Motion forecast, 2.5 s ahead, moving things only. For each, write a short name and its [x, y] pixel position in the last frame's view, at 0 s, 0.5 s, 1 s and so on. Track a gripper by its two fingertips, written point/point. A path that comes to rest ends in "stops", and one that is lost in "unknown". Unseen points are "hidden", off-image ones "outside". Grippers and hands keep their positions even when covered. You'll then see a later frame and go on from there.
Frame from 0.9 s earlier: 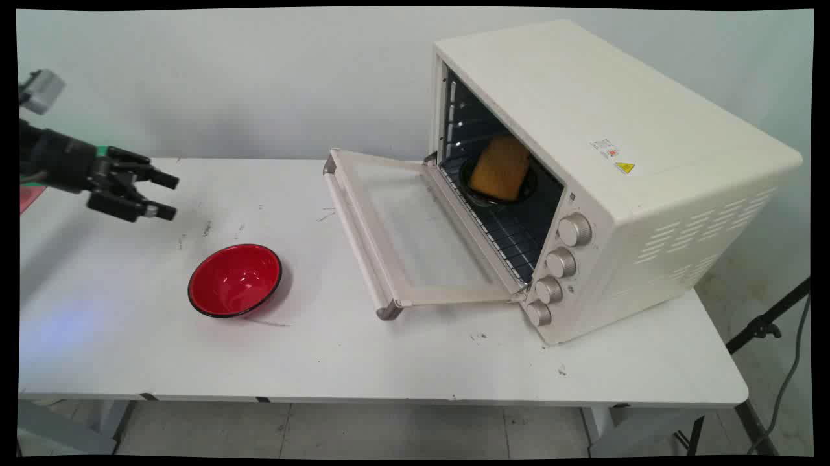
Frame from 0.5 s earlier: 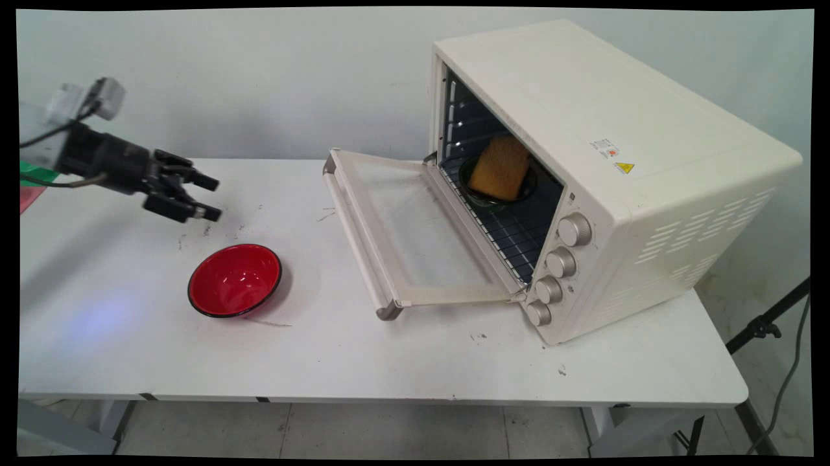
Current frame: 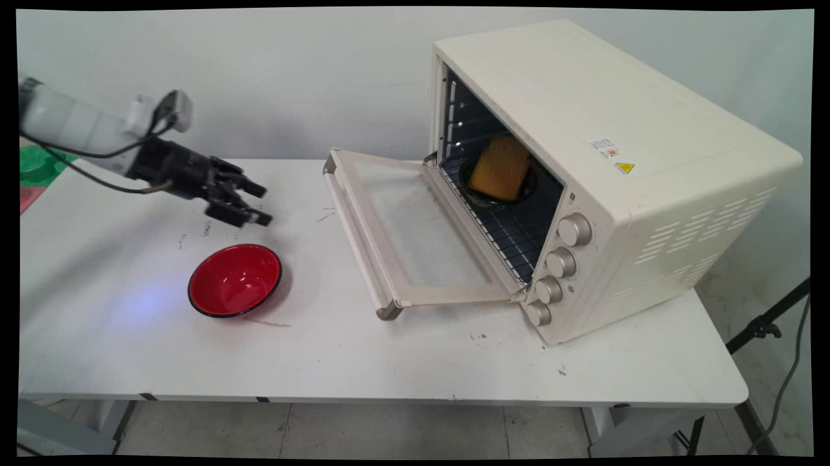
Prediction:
oven door with glass window: [416, 229] [416, 229] [419, 223] [422, 217] [433, 205] [442, 193]
black robot gripper: [266, 192]/[271, 220] [315, 205]/[312, 213] [335, 200]/[332, 205] [353, 193]/[349, 198] [372, 173]/[368, 179] [388, 155]/[384, 160]

